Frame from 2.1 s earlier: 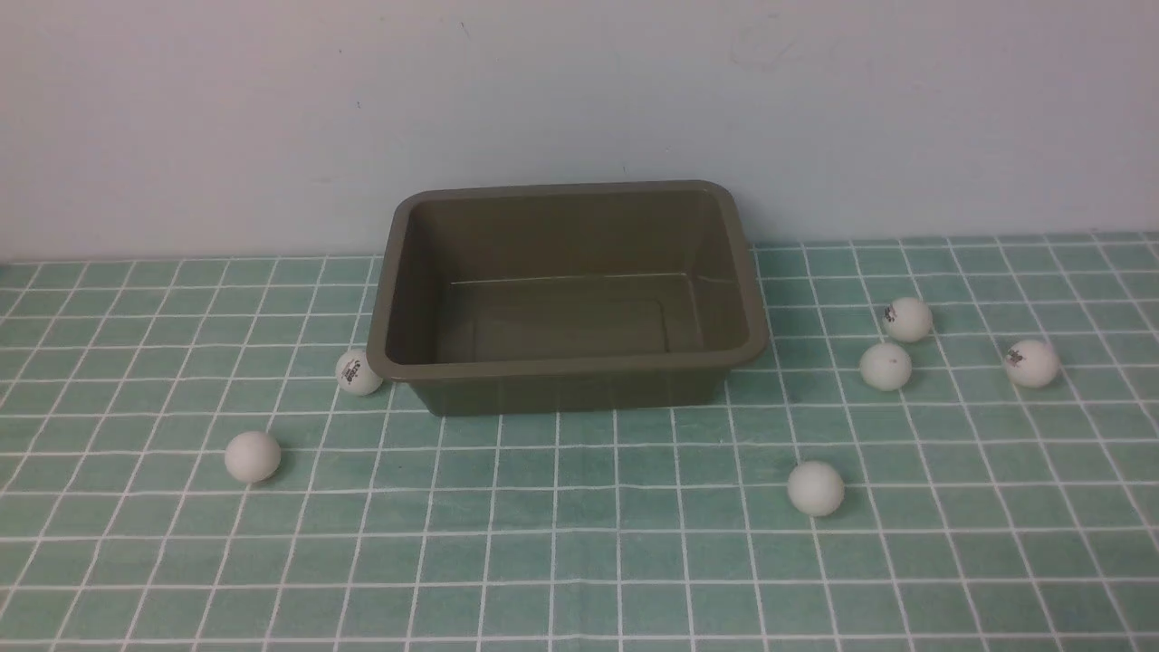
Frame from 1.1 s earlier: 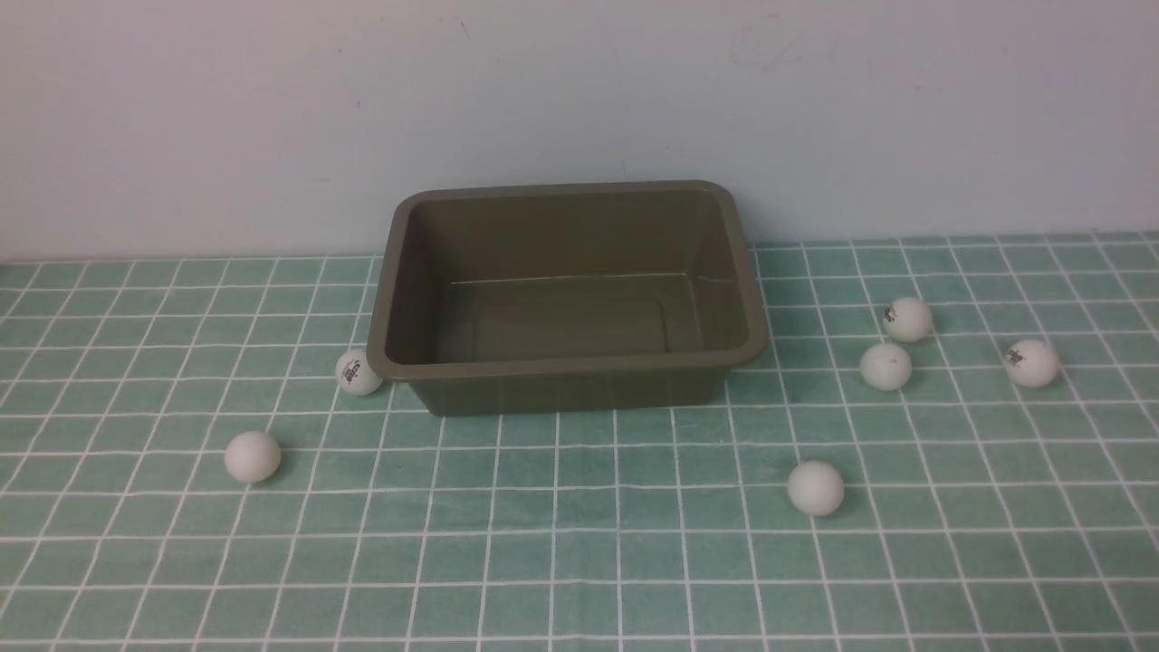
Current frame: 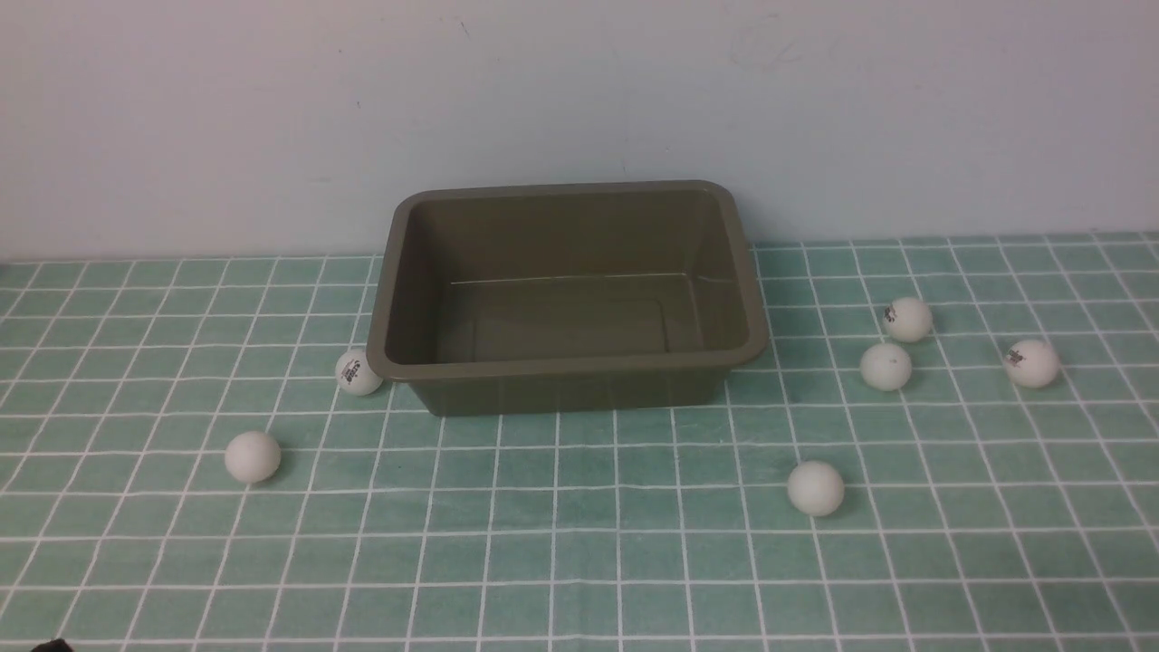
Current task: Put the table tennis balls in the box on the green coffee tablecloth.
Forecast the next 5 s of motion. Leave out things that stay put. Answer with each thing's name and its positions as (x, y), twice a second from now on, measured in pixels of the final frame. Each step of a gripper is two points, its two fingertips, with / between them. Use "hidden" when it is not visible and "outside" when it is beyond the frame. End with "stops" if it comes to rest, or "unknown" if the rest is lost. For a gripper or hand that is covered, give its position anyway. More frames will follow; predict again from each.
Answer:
left gripper: (63, 643)/(54, 639) (132, 603)/(98, 587) (64, 570)/(53, 558) (30, 558)/(23, 548) (40, 549)/(34, 532) (105, 536)/(100, 499) (170, 523)/(166, 466) (164, 451)/(159, 421) (125, 395)/(119, 375) (134, 399)/(129, 378) (139, 402)/(133, 380)
right gripper: outside outside outside outside outside outside (1087, 339)/(1119, 377) (1088, 347)/(1116, 371) (1057, 304)/(1098, 338) (1018, 267)/(1070, 294) (1006, 331)/(1087, 331)

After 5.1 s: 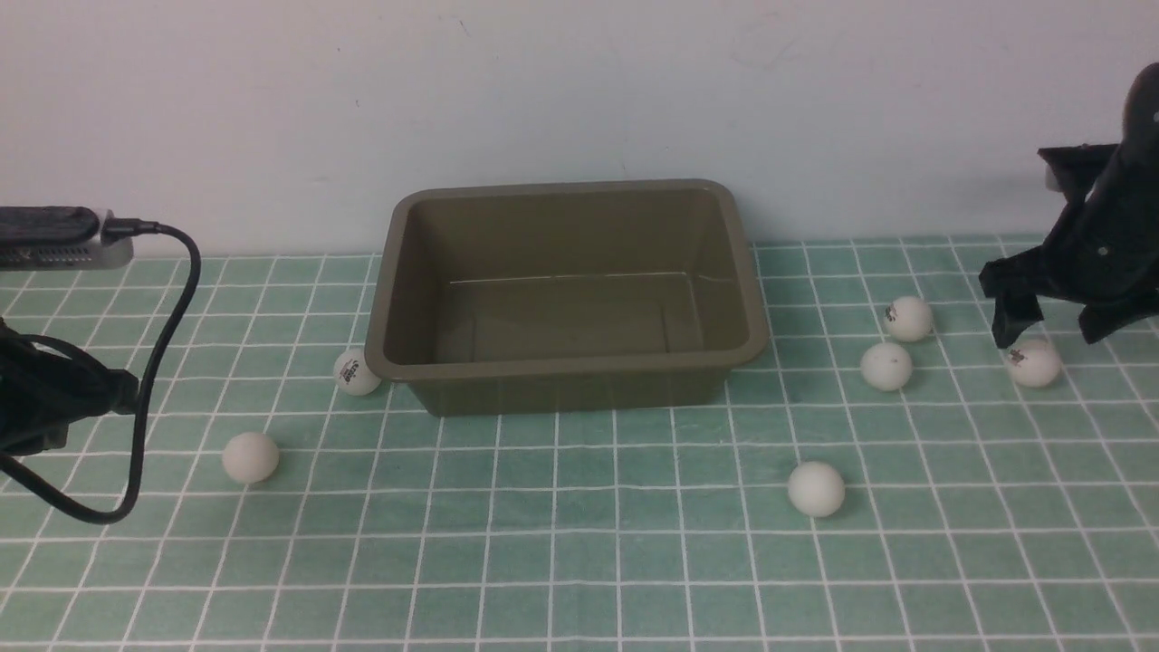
white table tennis ball: (1032, 362) (1032, 362) (1032, 344) (899, 202) (726, 212) (673, 258) (626, 327) (580, 334) (541, 342) (518, 353) hidden
white table tennis ball: (252, 456) (252, 456) (252, 456) (252, 456) (252, 456) (251, 456) (247, 457) (241, 439) (284, 343) (452, 279) (460, 322)
left gripper: (139, 402)/(134, 380) (143, 404)/(138, 382) (158, 398)/(150, 379) (238, 433)/(261, 404) (253, 431)/(281, 397) (264, 456)/(295, 422) (262, 464)/(286, 433) (254, 447)/(273, 421) (296, 349)/(321, 325) (467, 277)/(495, 250) (471, 251)/(506, 220)
right gripper: (1003, 344)/(1090, 339) (989, 373)/(1072, 371) (1001, 353)/(1059, 353) (870, 207)/(925, 210) (698, 223)/(752, 210) (649, 255)/(704, 243) (620, 255)/(681, 237) (695, 168)/(753, 148) (949, 63)/(1016, 46) (939, 245)/(1014, 241) (902, 299)/(972, 299)

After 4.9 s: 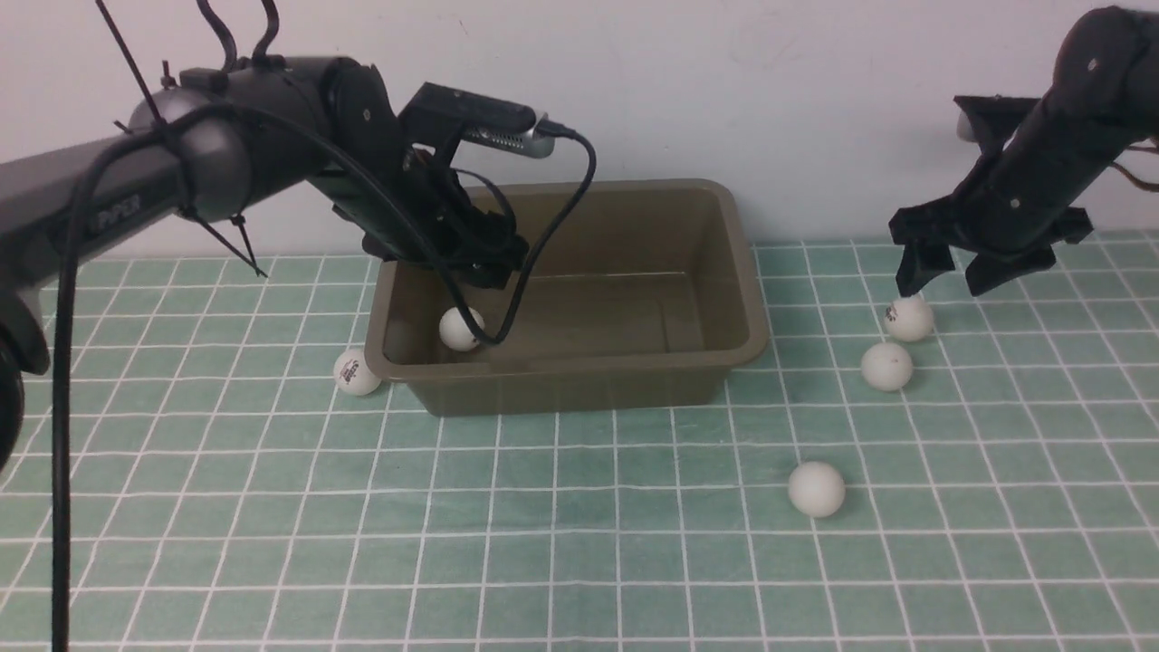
white table tennis ball: hidden (667, 365) (694, 362) hidden hidden hidden hidden hidden hidden hidden hidden
white table tennis ball: (462, 328) (454, 306) (453, 312) (455, 333) (449, 356) (447, 368) (446, 379) hidden hidden hidden hidden
white table tennis ball: (907, 319) (910, 317) (907, 288) (839, 210) (677, 251) (651, 290) (629, 331) (603, 323) (583, 322) (585, 331) (581, 345)
white table tennis ball: (359, 371) (359, 371) (359, 371) (359, 371) (359, 371) (359, 371) (359, 371) (359, 371) (353, 357) (324, 287) (401, 181)
left gripper: (482, 284)/(518, 252) (431, 154)/(461, 123) (360, 180)/(388, 142) (223, 279)/(244, 243) (238, 377)/(255, 347) (278, 390)/(285, 350) (340, 385)/(328, 319) (373, 389)/(356, 331) (381, 379)/(363, 332) (349, 309)/(332, 265) (426, 204)/(404, 163)
right gripper: (905, 292)/(976, 292) (890, 321)/(954, 320) (880, 293)/(933, 295) (812, 216)/(866, 213) (652, 263)/(704, 247) (629, 294)/(683, 275) (622, 298)/(683, 276) (618, 262)/(679, 240) (662, 194)/(723, 171) (865, 52)/(936, 30) (965, 226)/(1049, 212)

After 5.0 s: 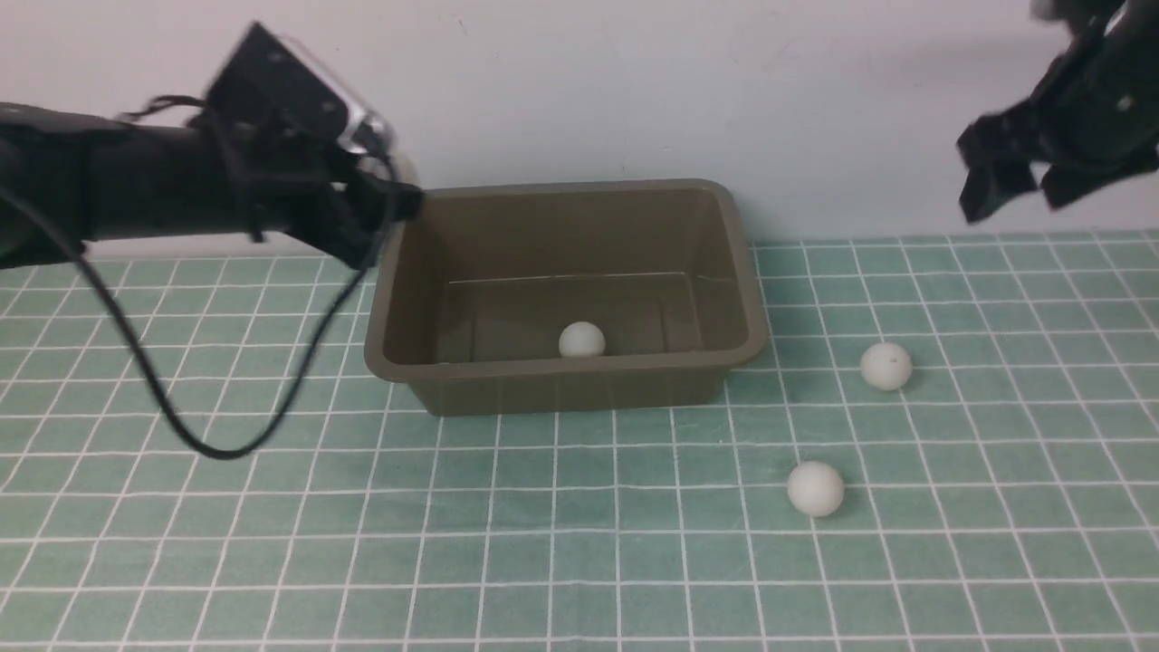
white table tennis ball: (393, 177) (499, 225) (494, 252) (501, 337) (512, 340) (522, 342) (529, 347) stops
white table tennis ball: (886, 366) (886, 366) (886, 366) (876, 362) (800, 330) (725, 298) (669, 301) (641, 323) (604, 304) (573, 297) (562, 303)
white table tennis ball: (815, 487) (815, 487) (815, 487) (815, 487) (815, 487) (815, 487) (815, 487) (815, 487) (815, 487) (819, 487) (806, 418)
left gripper: (418, 201)/(397, 159) (523, 249)/(501, 206) (524, 277)/(509, 235) (517, 324)/(508, 282) (440, 346)/(436, 315) (364, 369)/(363, 349) (301, 376)/(303, 362) (280, 367)/(283, 353) (276, 387)/(280, 372) (275, 425)/(281, 409) (272, 438)/(277, 422)
right gripper: (971, 219)/(1056, 205) (897, 312)/(969, 307) (876, 338)/(945, 336) (854, 352)/(920, 348) (777, 329)/(838, 319) (701, 305)/(757, 291) (645, 292)/(701, 273) (723, 265)/(782, 242) (825, 306)/(881, 283) (808, 479)/(864, 459) (775, 438)/(829, 417)

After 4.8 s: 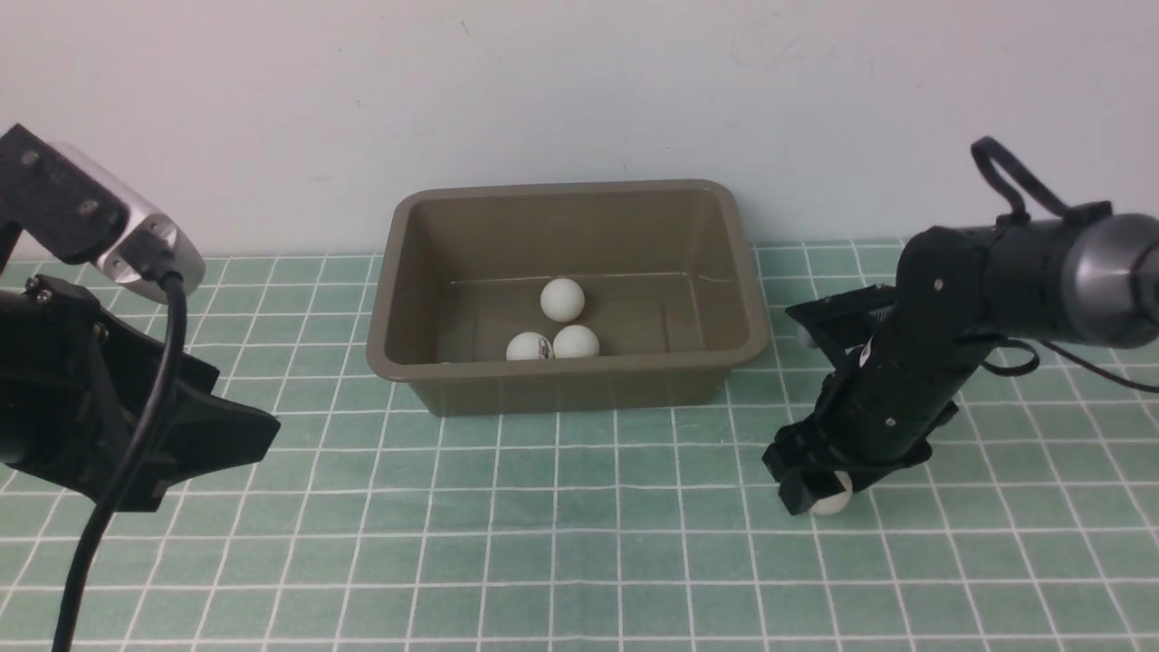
white table tennis ball: (826, 487) (765, 280) (648, 239) (616, 331) stops
left gripper: (272, 438)/(277, 422) (272, 438)/(277, 422) (273, 455)/(279, 436) (241, 456)/(248, 438) (53, 446)/(58, 429) outside outside (123, 623)/(91, 601) (82, 591)/(57, 571) (67, 565)/(49, 549) (54, 576)/(38, 560)
right gripper: (795, 509)/(849, 485) (735, 298)/(789, 280) (619, 257)/(674, 241) (628, 275)/(688, 254) outside outside outside outside outside outside outside

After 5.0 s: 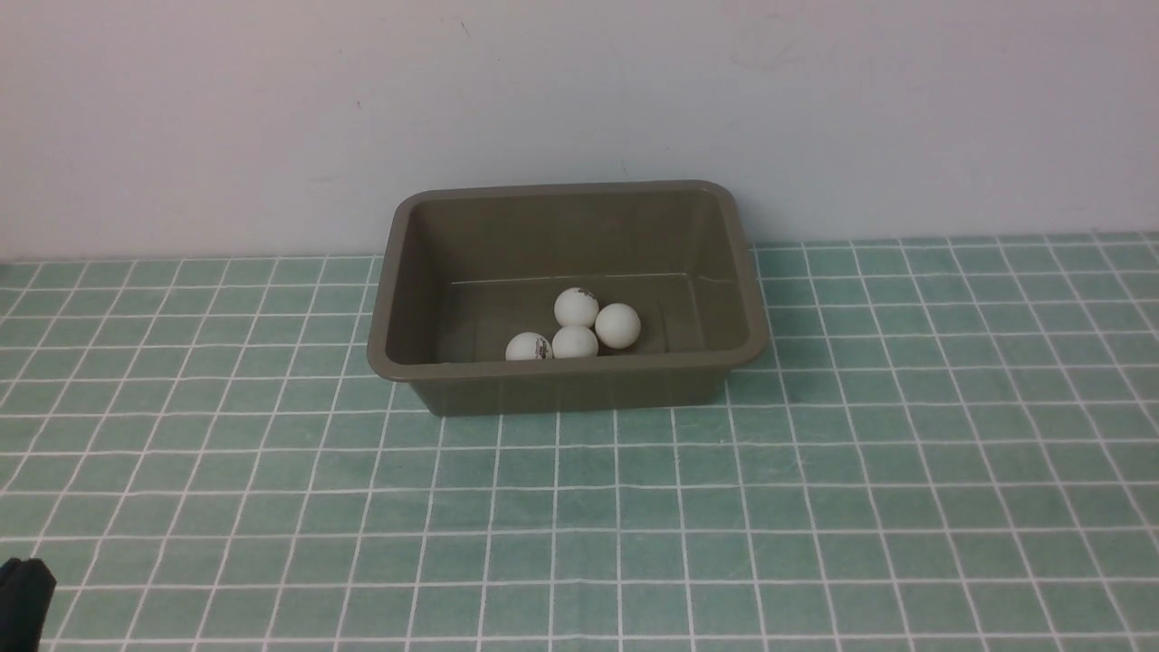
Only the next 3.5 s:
left gripper: (54, 576)/(38, 560) (43, 645)/(33, 639) stops

